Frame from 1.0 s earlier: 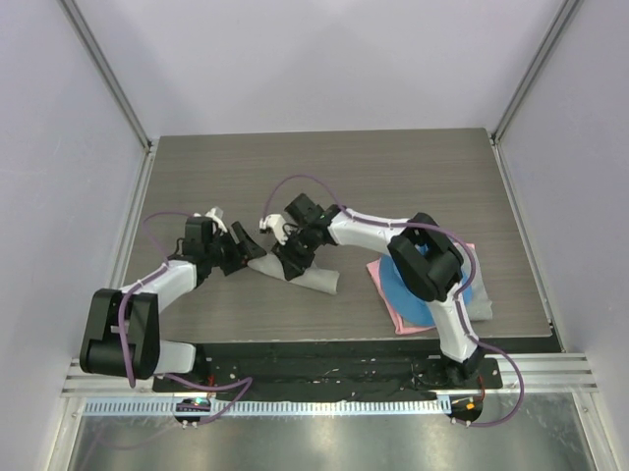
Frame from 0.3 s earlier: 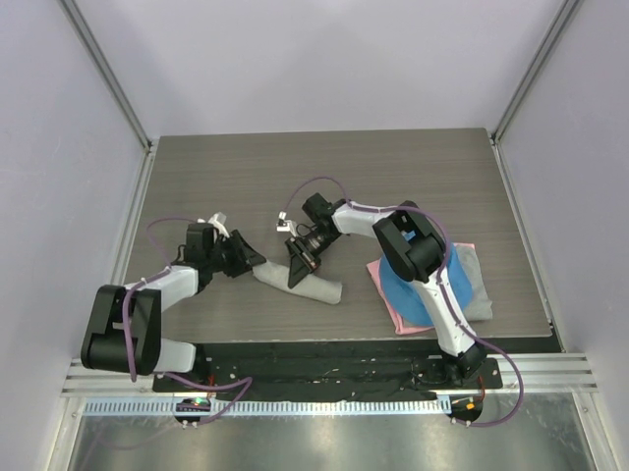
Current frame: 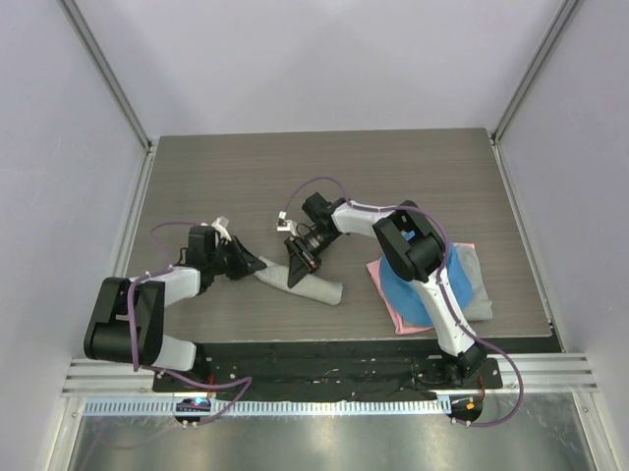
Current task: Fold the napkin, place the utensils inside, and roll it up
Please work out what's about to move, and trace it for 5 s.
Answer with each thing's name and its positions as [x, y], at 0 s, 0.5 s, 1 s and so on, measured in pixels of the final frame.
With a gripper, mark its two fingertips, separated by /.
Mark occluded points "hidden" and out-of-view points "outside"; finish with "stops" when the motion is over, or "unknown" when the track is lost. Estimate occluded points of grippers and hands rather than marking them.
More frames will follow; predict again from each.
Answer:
rolled grey napkin: [299, 281] [299, 281] [299, 279] [299, 277] [301, 277] [303, 277] [305, 277] [307, 275] [307, 273] [307, 270] [308, 267]
robot's left gripper: [264, 266]/[264, 265] [264, 264]/[265, 264] [266, 263]/[266, 262] [265, 263]/[266, 262] [251, 261]/[264, 251] [256, 264]/[268, 256] [267, 260]/[271, 256] [269, 256]/[270, 255] [269, 257]/[270, 256] [266, 257]/[271, 252] [248, 245]/[263, 232]
robot's right gripper: [290, 286]/[293, 286] [289, 262]/[301, 247] [287, 287]/[294, 264] [287, 285]/[292, 266] [290, 279]/[292, 274] [290, 278]/[292, 278] [290, 278]/[292, 279] [290, 264]/[304, 253] [286, 283]/[297, 259] [294, 282]/[301, 266] [300, 268]/[307, 260]

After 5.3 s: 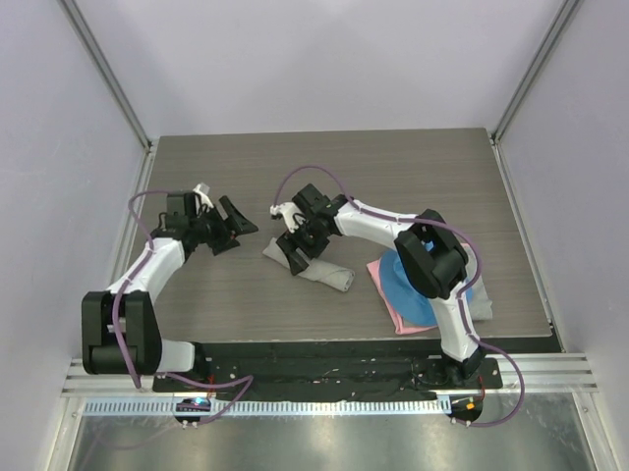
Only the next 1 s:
robot's left gripper: [239, 242]/[256, 227] [209, 214]/[231, 198] [179, 205]/[206, 193]
robot's right gripper: [295, 272]/[308, 257] [304, 229]/[324, 220] [391, 202]/[420, 207]

